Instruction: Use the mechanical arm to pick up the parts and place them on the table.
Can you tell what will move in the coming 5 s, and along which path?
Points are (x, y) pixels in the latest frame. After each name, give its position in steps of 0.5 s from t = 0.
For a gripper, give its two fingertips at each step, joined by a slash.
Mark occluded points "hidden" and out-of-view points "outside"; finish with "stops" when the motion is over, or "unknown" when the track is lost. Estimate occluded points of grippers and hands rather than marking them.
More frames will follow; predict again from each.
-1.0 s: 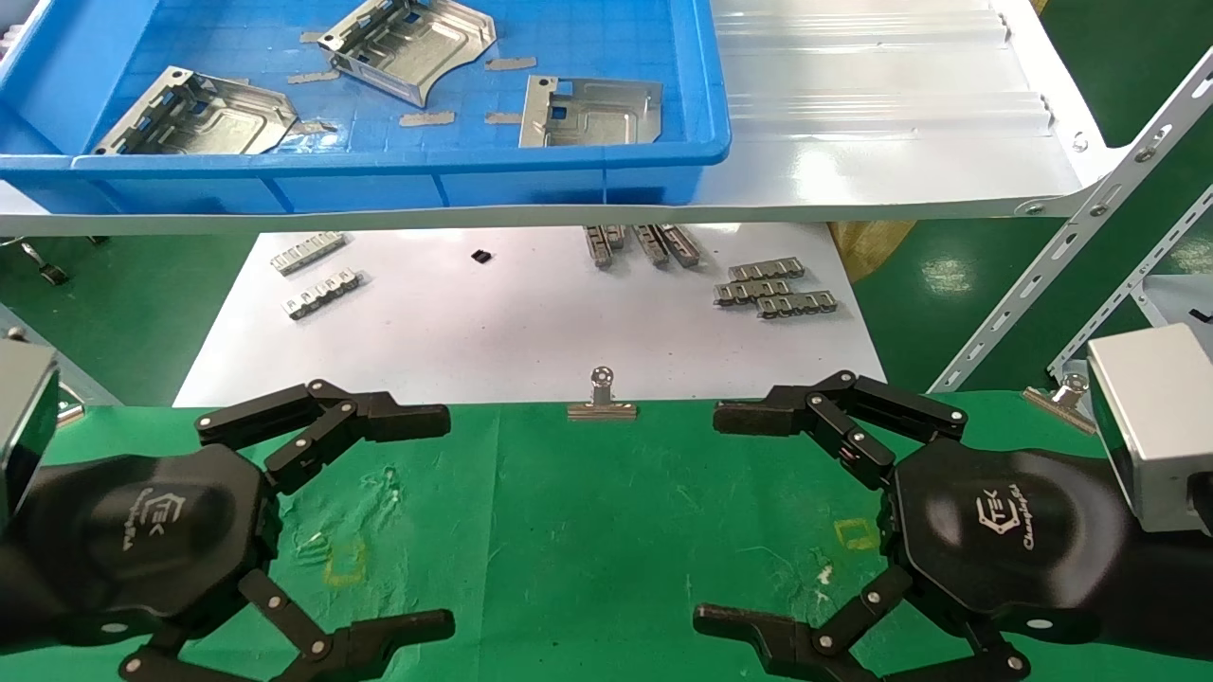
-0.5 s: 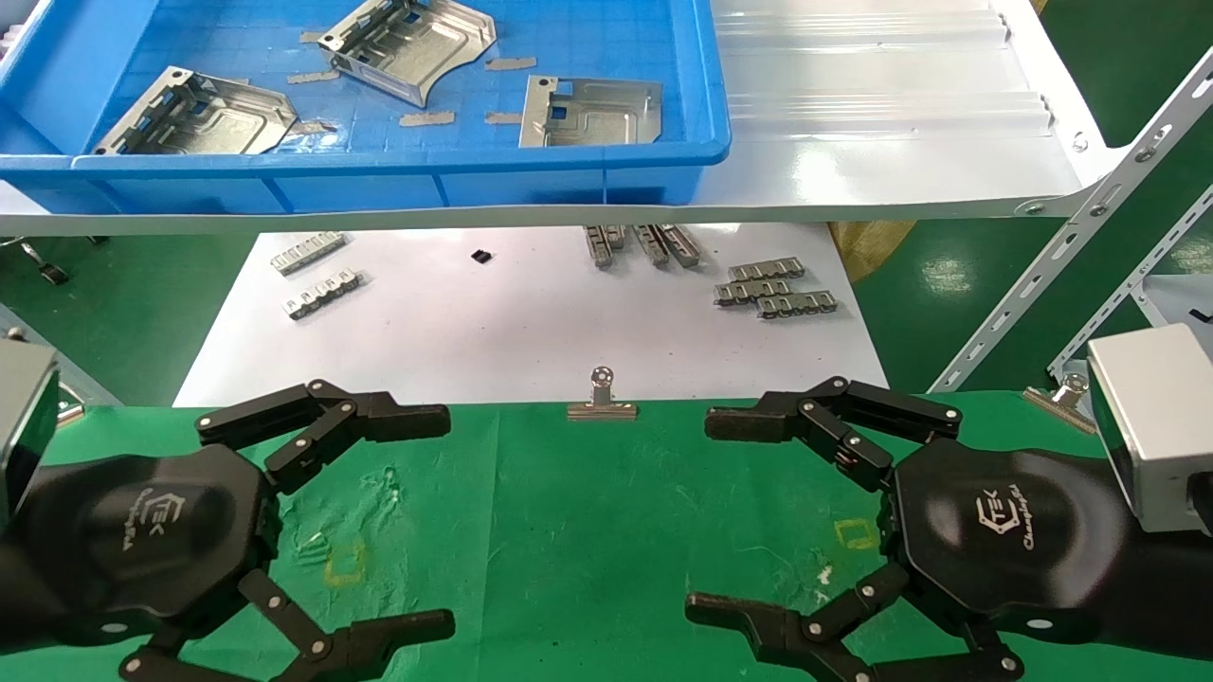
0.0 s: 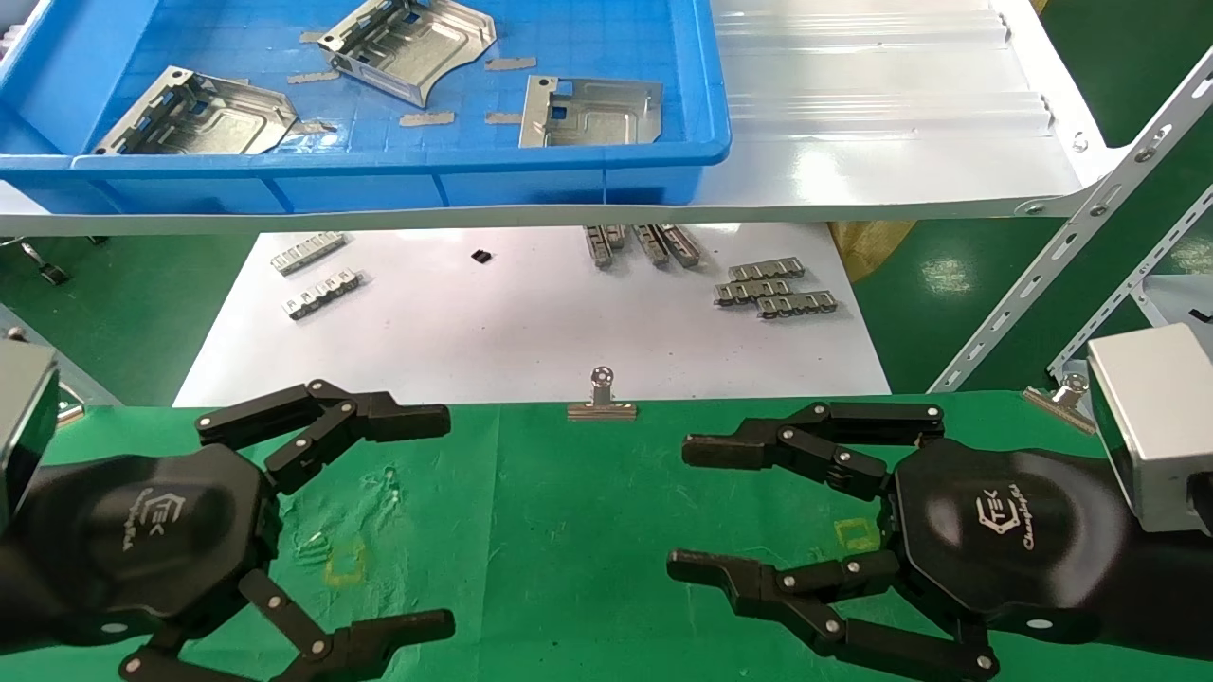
silver stamped metal bracket: (409, 42) (409, 42) (409, 42) (409, 42) (409, 42) (414, 19) (465, 80) (433, 309) (367, 474) (328, 549) (330, 553)
robot's left gripper: (448, 554)/(442, 395) (468, 111)/(417, 25) (446, 24)/outside (420, 19)/outside (409, 14)/outside outside outside (457, 231)/(455, 216) (386, 462)/(386, 449) (366, 496)/(367, 482) (378, 467)/(377, 437)
robot's right gripper: (749, 556)/(751, 458) (739, 521)/(741, 485) (738, 507)/(739, 498) (738, 513)/(739, 492) (744, 541)/(746, 469) (760, 576)/(762, 445) (770, 591)/(770, 436) stops

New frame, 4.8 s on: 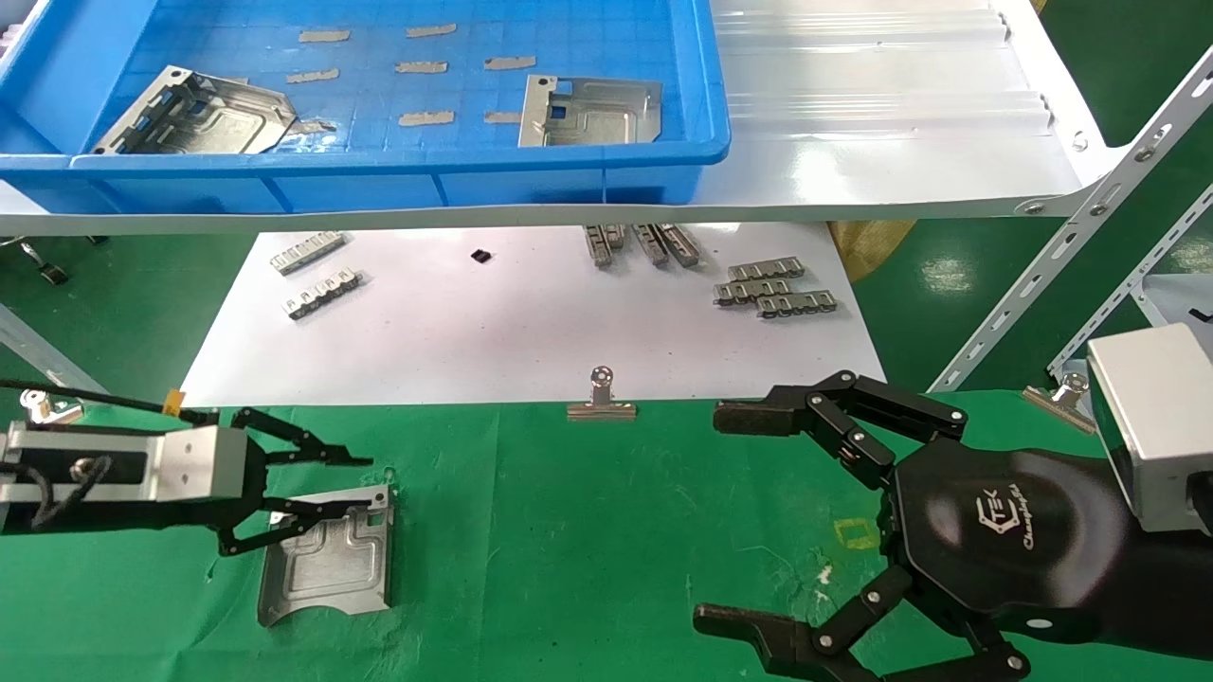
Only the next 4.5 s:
robot's left gripper: (373, 482)/(374, 462) (378, 458)/(371, 409) (390, 467)/(376, 388) (413, 468)/(396, 374) (431, 485)/(414, 376) (442, 545)/(433, 406) (446, 621)/(446, 447) (445, 612)/(445, 442) stops

